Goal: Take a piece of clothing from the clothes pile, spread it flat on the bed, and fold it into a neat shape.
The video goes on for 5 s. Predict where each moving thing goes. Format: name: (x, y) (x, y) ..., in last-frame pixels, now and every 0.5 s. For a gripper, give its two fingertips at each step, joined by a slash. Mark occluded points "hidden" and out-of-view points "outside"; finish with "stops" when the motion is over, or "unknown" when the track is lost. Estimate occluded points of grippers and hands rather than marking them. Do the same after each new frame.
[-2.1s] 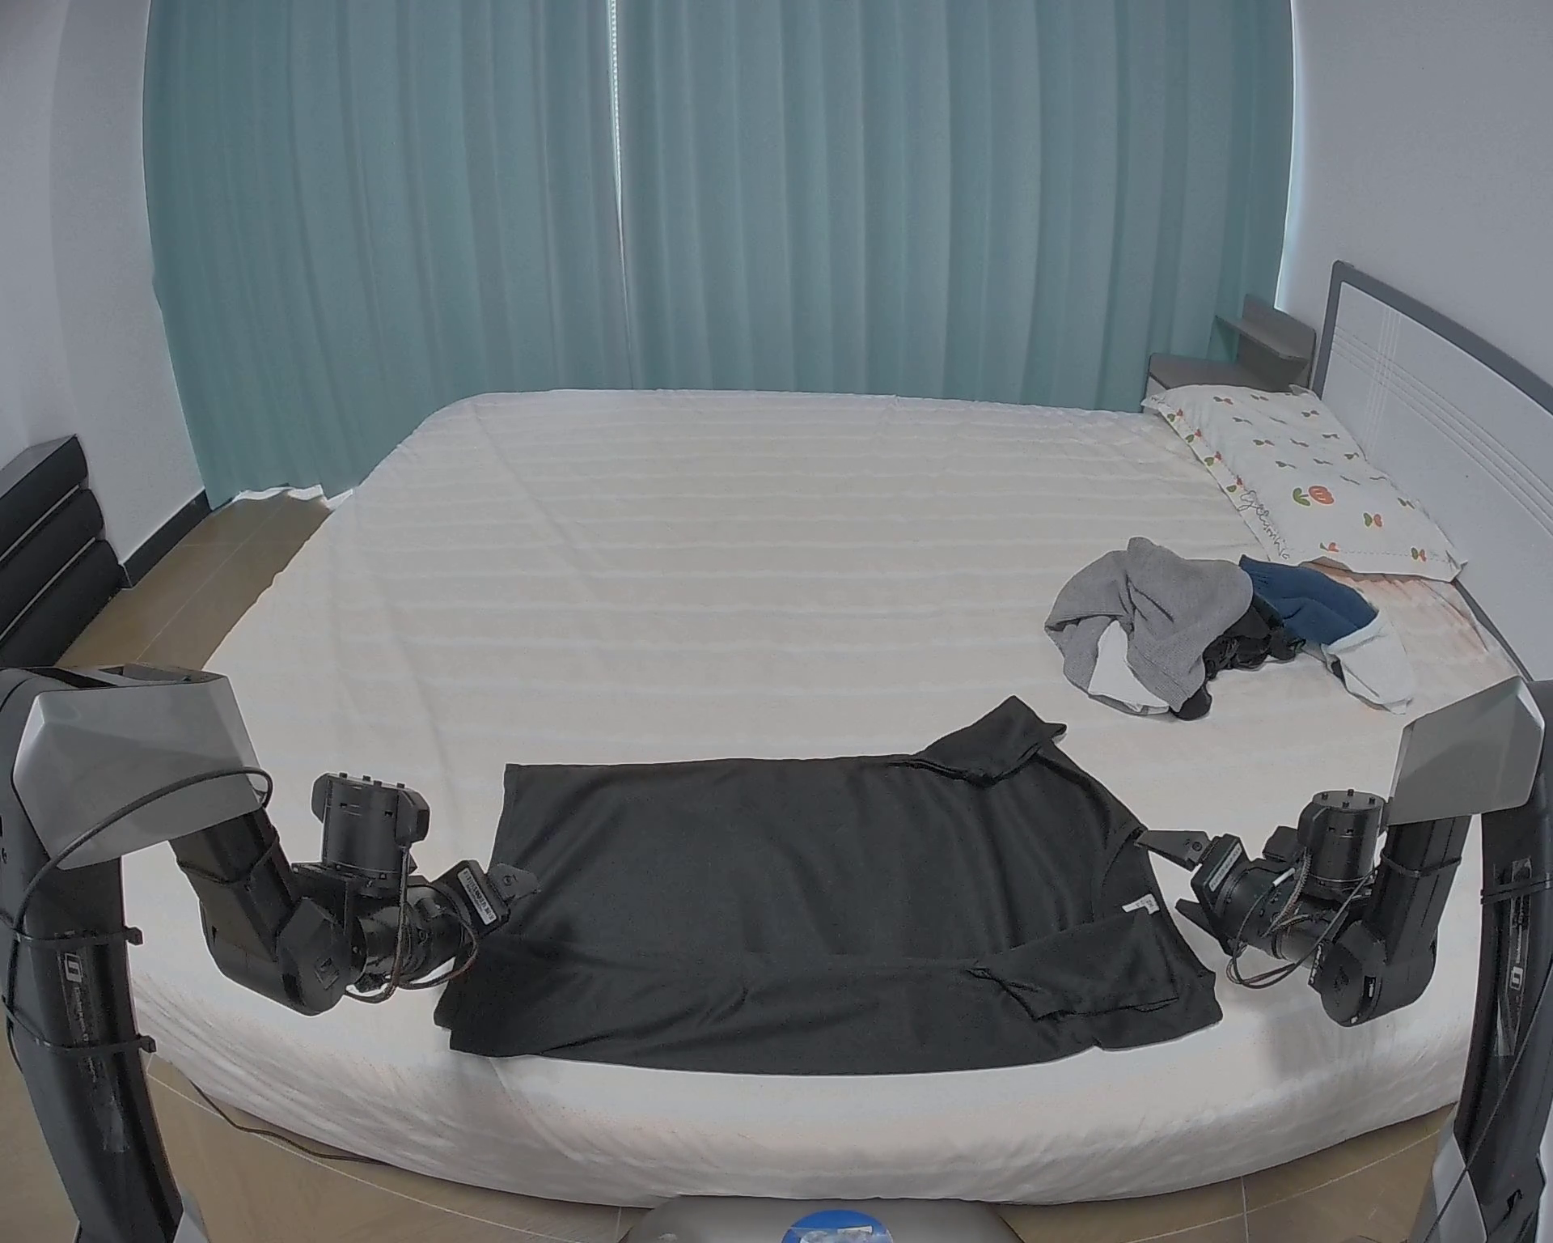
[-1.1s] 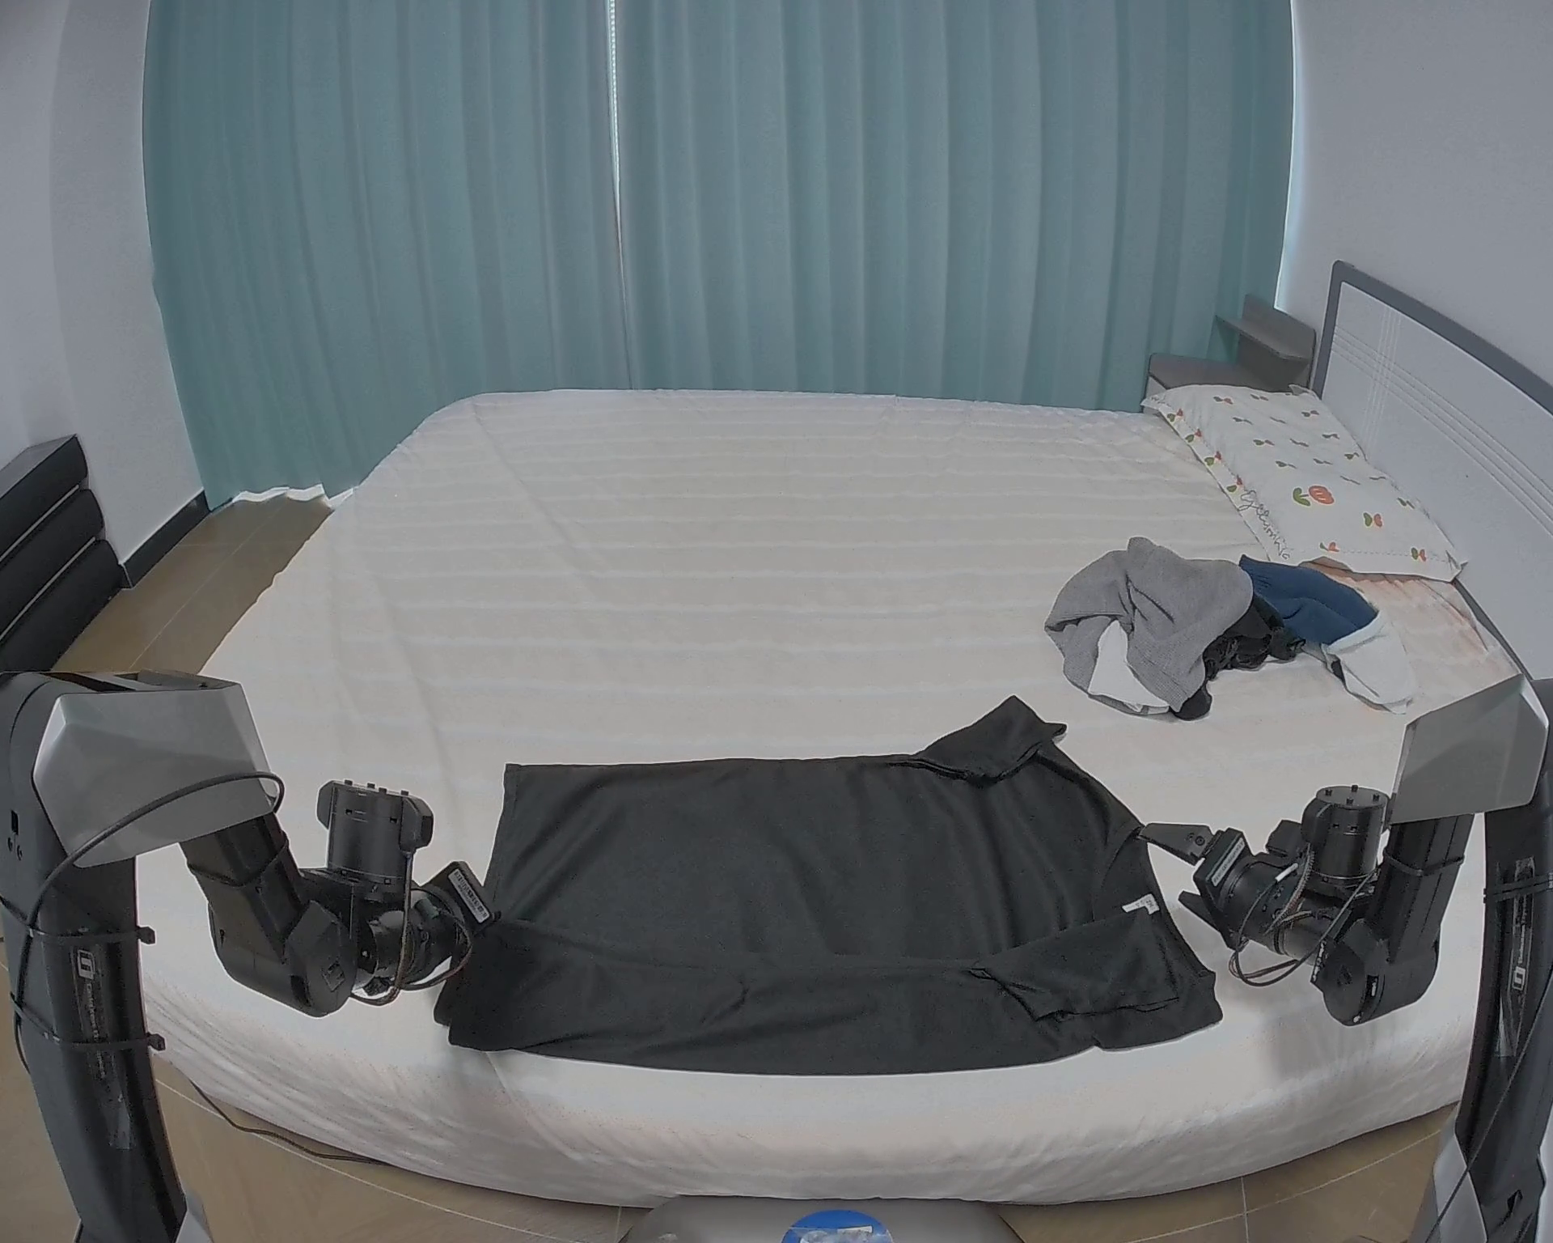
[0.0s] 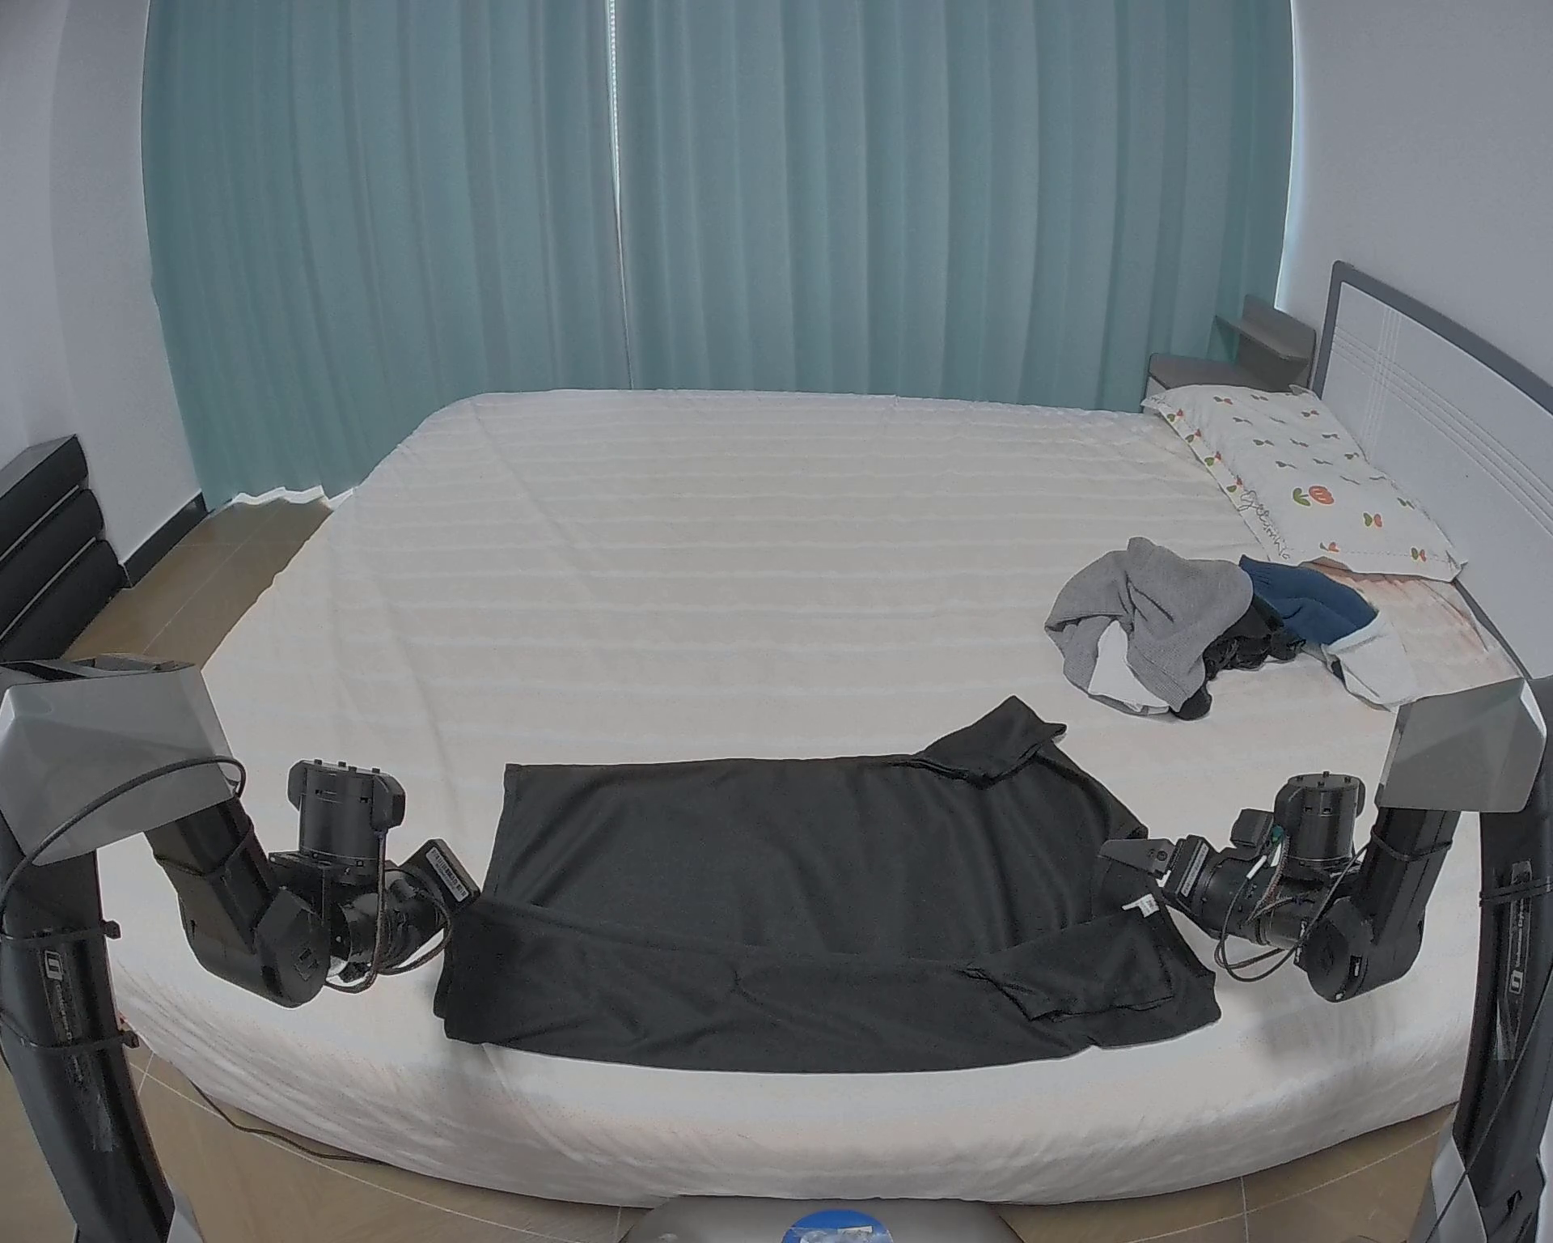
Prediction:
robot's left gripper: (454, 897)/(458, 893) (452, 896)/(455, 892) (452, 896)/(455, 893) (450, 898)/(454, 894) (445, 897)/(449, 893) (427, 888)/(431, 884) (408, 908)/(412, 906) (403, 928)/(408, 926) (417, 907)/(422, 905) (436, 898)/(441, 895) (447, 897)/(451, 894)
robot's right gripper: (1110, 838)/(1160, 881) (1100, 868)/(1154, 901) (1100, 884)/(1151, 911) (1135, 902)/(1138, 904) (1179, 864)/(1182, 866) (1208, 845)/(1210, 846) (1209, 872)/(1212, 873) (1229, 897)/(1232, 897) (1226, 892)/(1229, 892) (1193, 867)/(1196, 868) (1176, 864)/(1179, 865)

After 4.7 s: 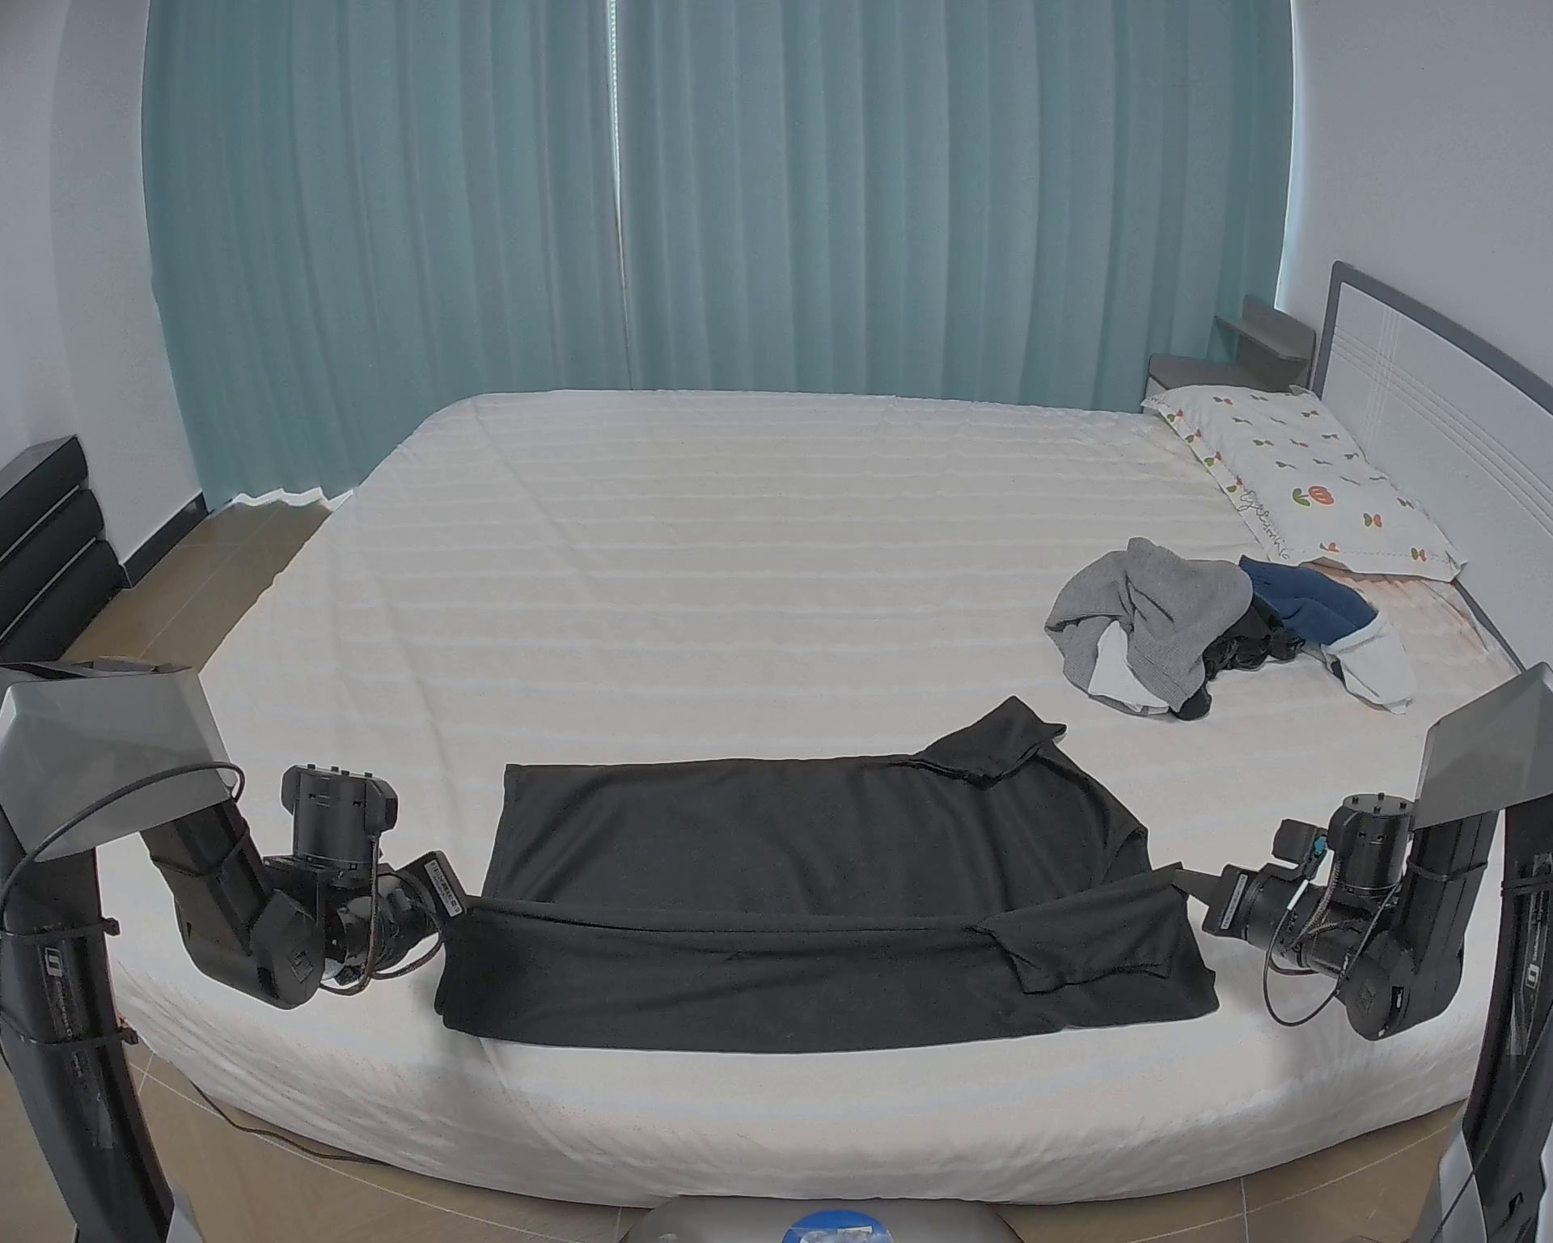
black shirt: (835, 898) (835, 898) (835, 898) (835, 898) (835, 902) (836, 920) stops
robot's left gripper: (440, 900)/(445, 897) (448, 902)/(453, 899) (433, 918)/(485, 888) (414, 919)/(489, 864) (403, 889)/(469, 823) (411, 884)/(472, 813) (419, 863)/(480, 791) (467, 815)/(527, 750) (488, 809)/(551, 754) (493, 808)/(555, 755) (510, 783)/(513, 780)
robot's right gripper: (1183, 865)/(1187, 866) (1167, 870)/(1170, 871) (1148, 876)/(1163, 880) (1137, 832)/(1184, 878) (1142, 821)/(1180, 878) (1141, 820)/(1179, 878) (1141, 821)/(1178, 879) (1141, 821)/(1178, 879) (1138, 822)/(1176, 881) (1138, 822)/(1176, 880) (1139, 809)/(1177, 866)

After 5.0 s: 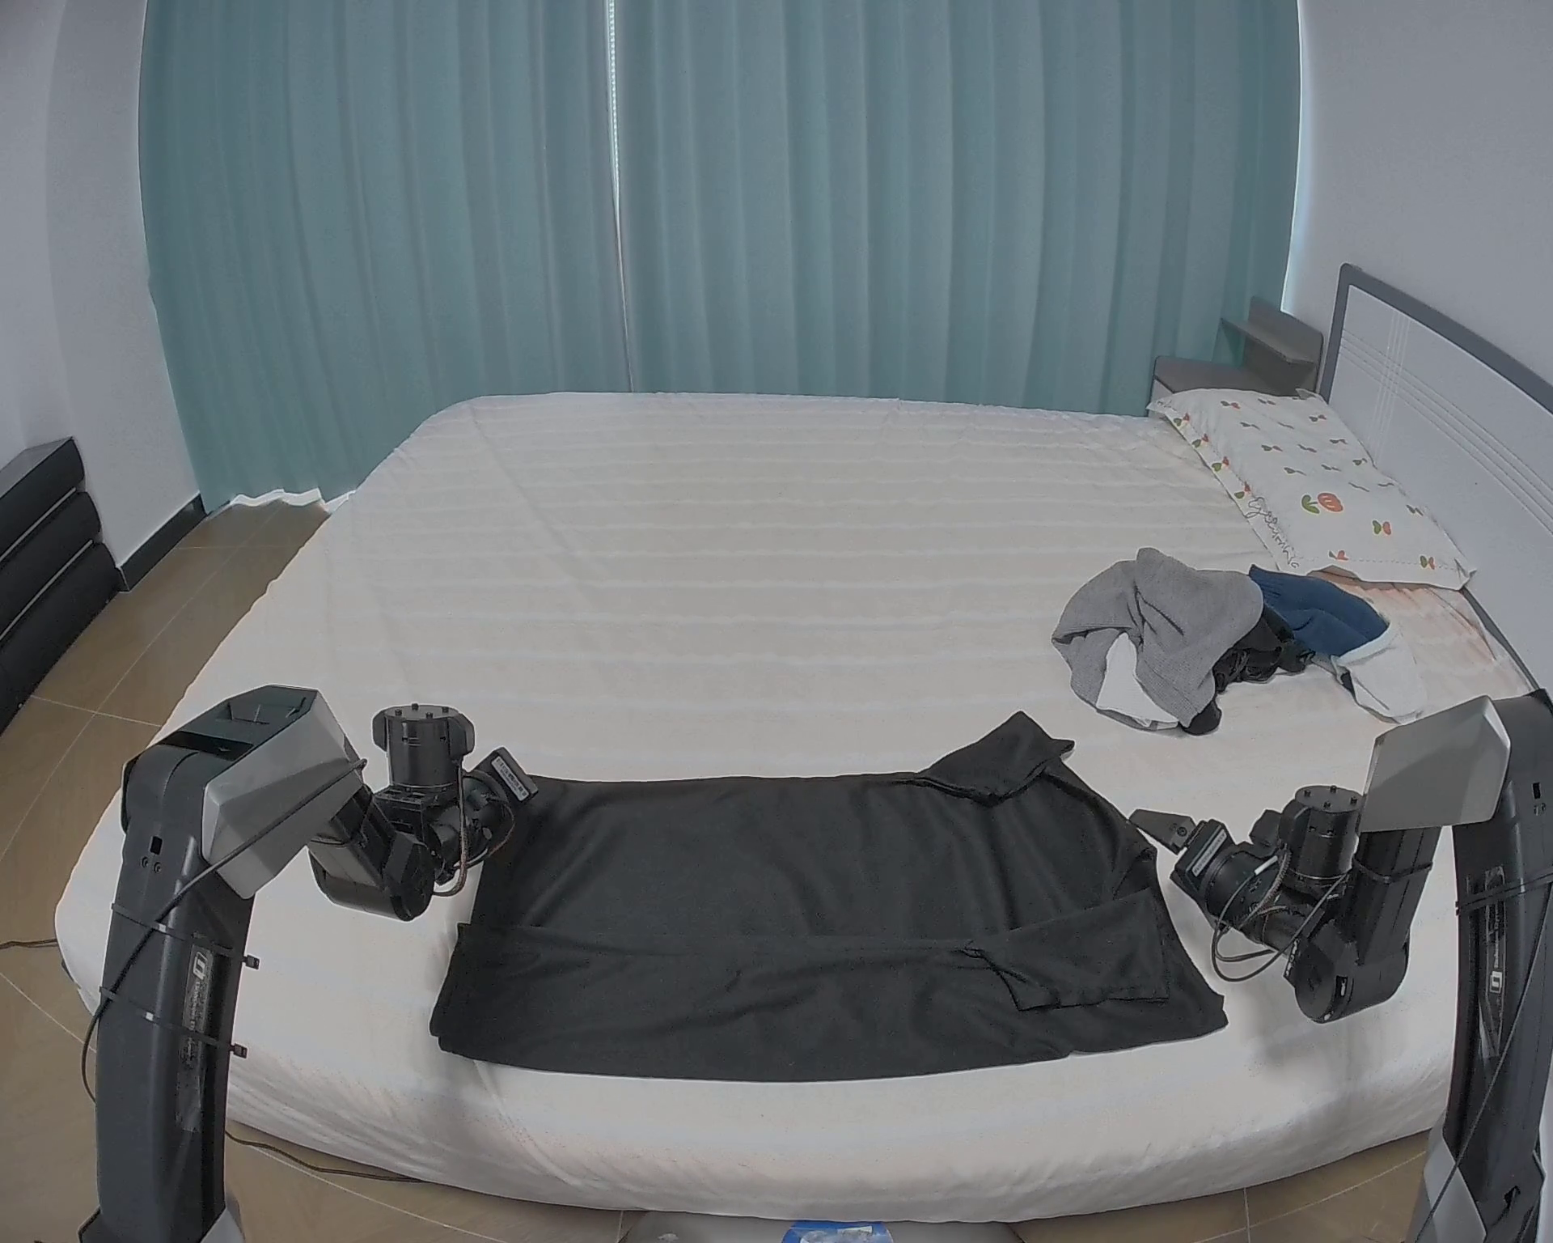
robot's right gripper: (1139, 809)/(1177, 866) (1064, 768)/(1113, 826) (966, 741)/(1025, 797) (953, 706)/(1016, 762) (971, 686)/(1034, 743) (948, 755)/(1020, 805) (922, 655)/(986, 707) (939, 641)/(1002, 687) (956, 705)/(1016, 760) (948, 734)/(1009, 789) (931, 621)/(985, 672)

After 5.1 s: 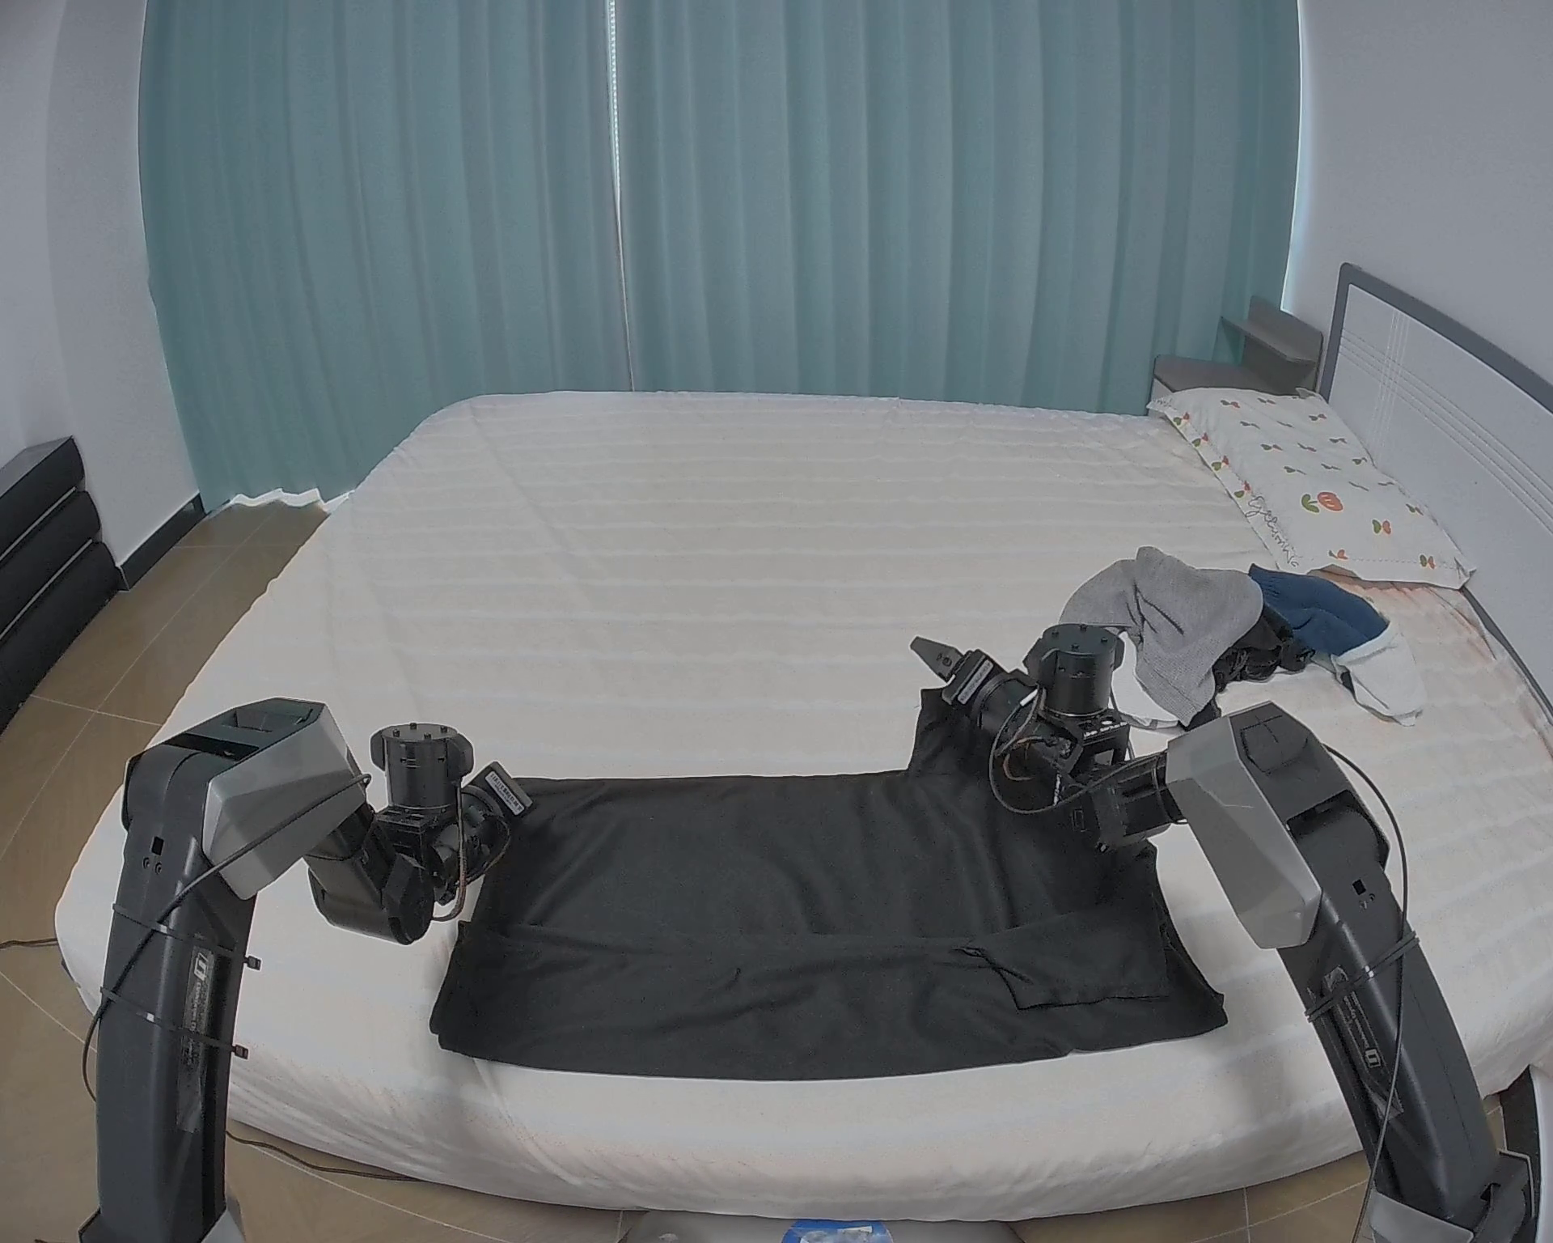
robot's right gripper: (926, 633)/(981, 681) (940, 617)/(997, 666) (938, 628)/(1005, 660) (1017, 670)/(1081, 707) (1030, 687)/(1093, 724) (1021, 727)/(1097, 736) (1050, 761)/(1129, 757) (1078, 706)/(1151, 721) (1056, 695)/(1122, 725) (1063, 724)/(1094, 739) (1079, 712)/(1083, 715)

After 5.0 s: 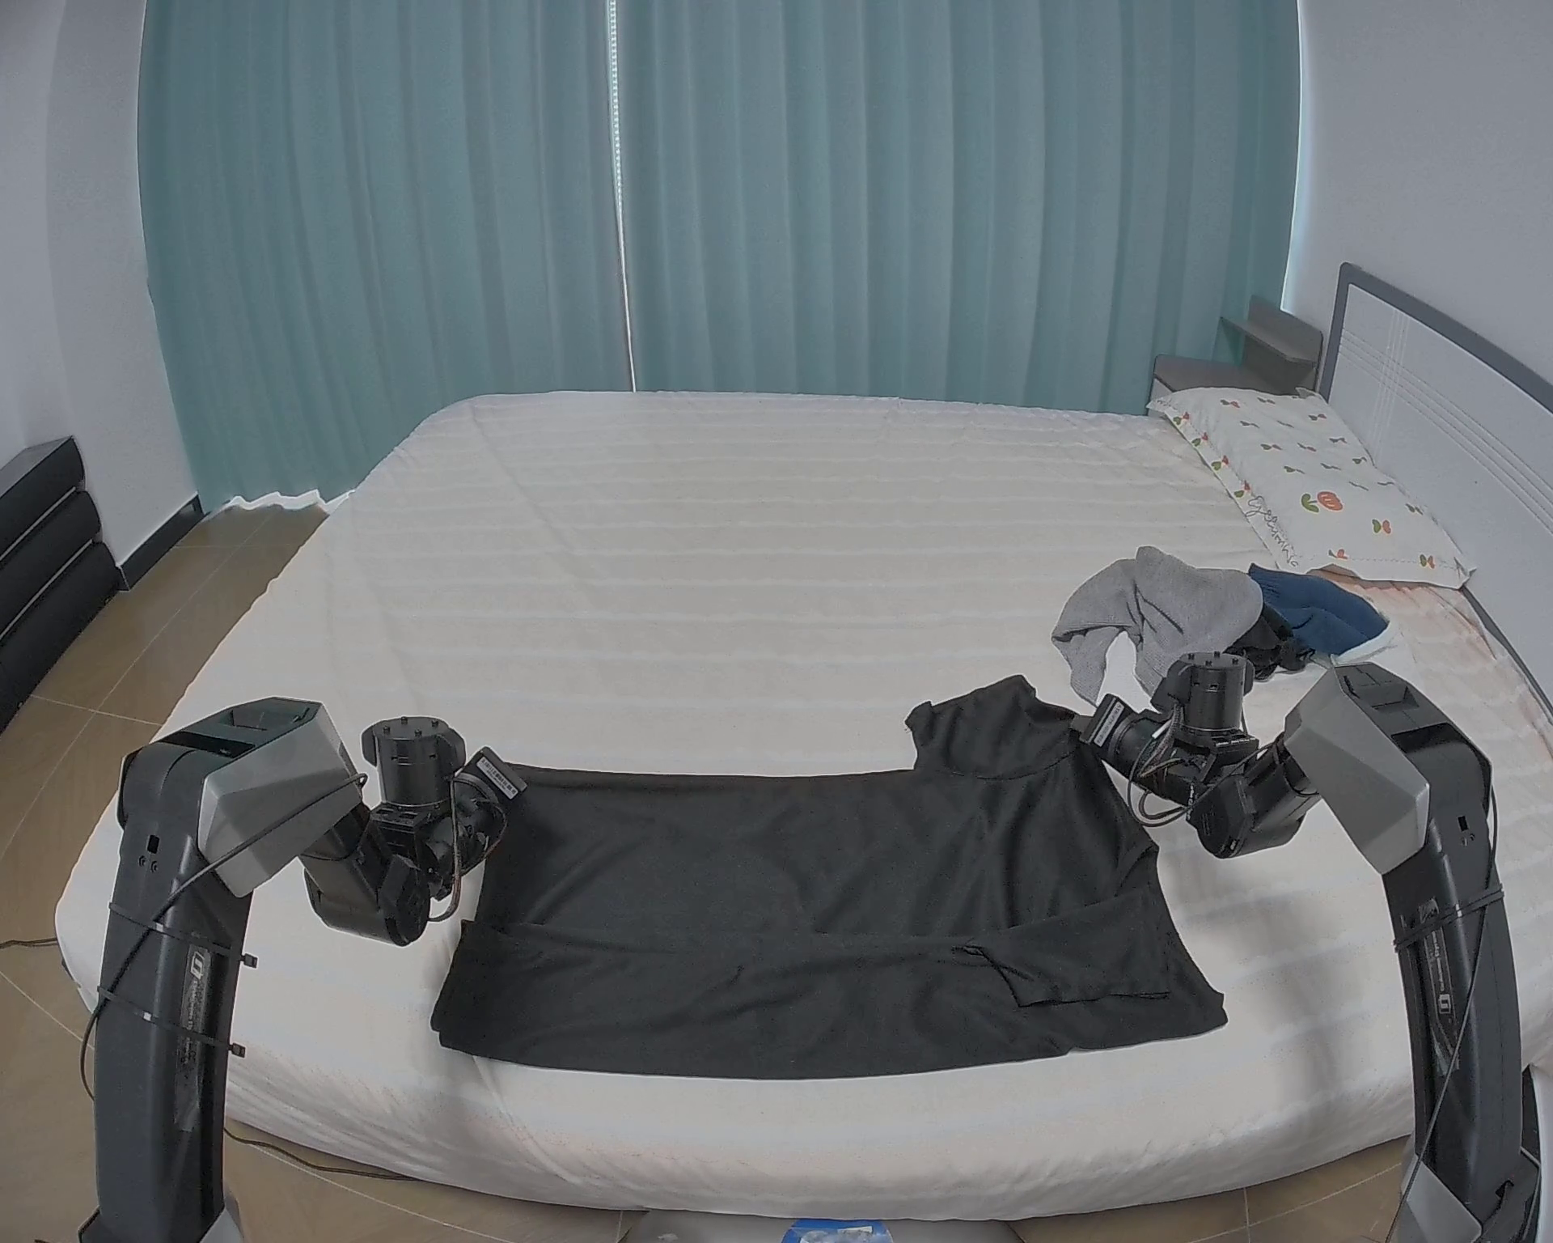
black shirt: (840, 908) (837, 901) (840, 898) (840, 915) (840, 918) (840, 918) (839, 914) (835, 901) (824, 883) stops
robot's left gripper: (496, 779)/(499, 776) (481, 756)/(484, 753) (478, 761)/(481, 758) (480, 781)/(492, 768) (463, 794)/(524, 734) (488, 796)/(551, 740) (515, 769)/(518, 766) (499, 737)/(502, 734) (469, 705)/(471, 701) (462, 704)/(464, 700) (451, 718)/(454, 714)
robot's right gripper: (1079, 712)/(1083, 715) (1102, 684)/(1104, 686) (1118, 673)/(1120, 675) (1109, 723)/(1111, 725) (1104, 735)/(1106, 738) (1105, 734)/(1107, 737) (1107, 727)/(1109, 730) (1122, 695)/(1124, 697) (1129, 678)/(1131, 680) (1131, 695)/(1133, 698) (1152, 717)/(1154, 720)

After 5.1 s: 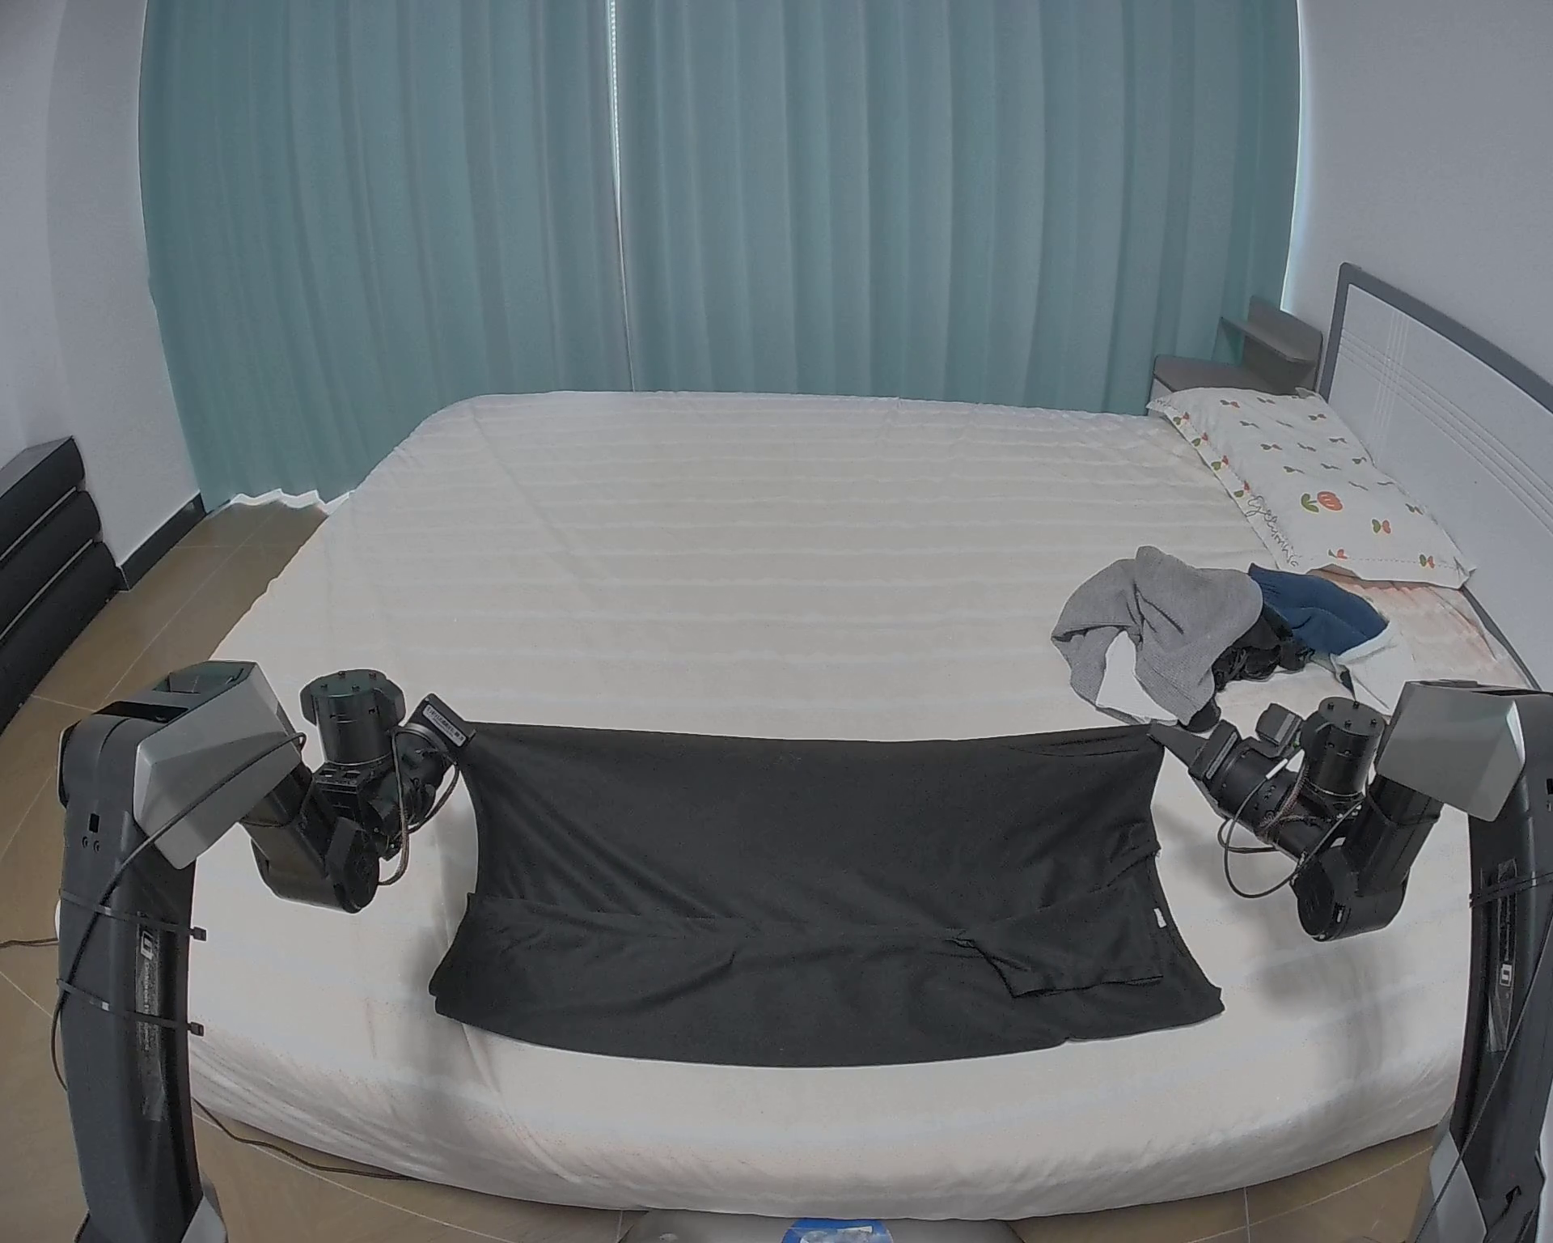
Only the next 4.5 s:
black shirt: (823, 888) (826, 915) (830, 942) stops
robot's left gripper: (450, 725)/(452, 721) (439, 767)/(443, 765) (442, 832)/(446, 830) (446, 865)/(463, 861) (408, 872)/(491, 842) (436, 826)/(503, 766) (467, 836)/(534, 781) (487, 818)/(491, 815) (473, 812)/(477, 809) (474, 814)/(477, 811)
robot's right gripper: (1162, 720)/(1164, 722) (1165, 785)/(1167, 786) (1158, 875)/(1161, 874) (1154, 888)/(1157, 887) (1134, 833)/(1190, 851) (1134, 787)/(1177, 838) (1129, 784)/(1170, 839) (1128, 789)/(1170, 844) (1133, 780)/(1177, 834) (1119, 785)/(1166, 837)

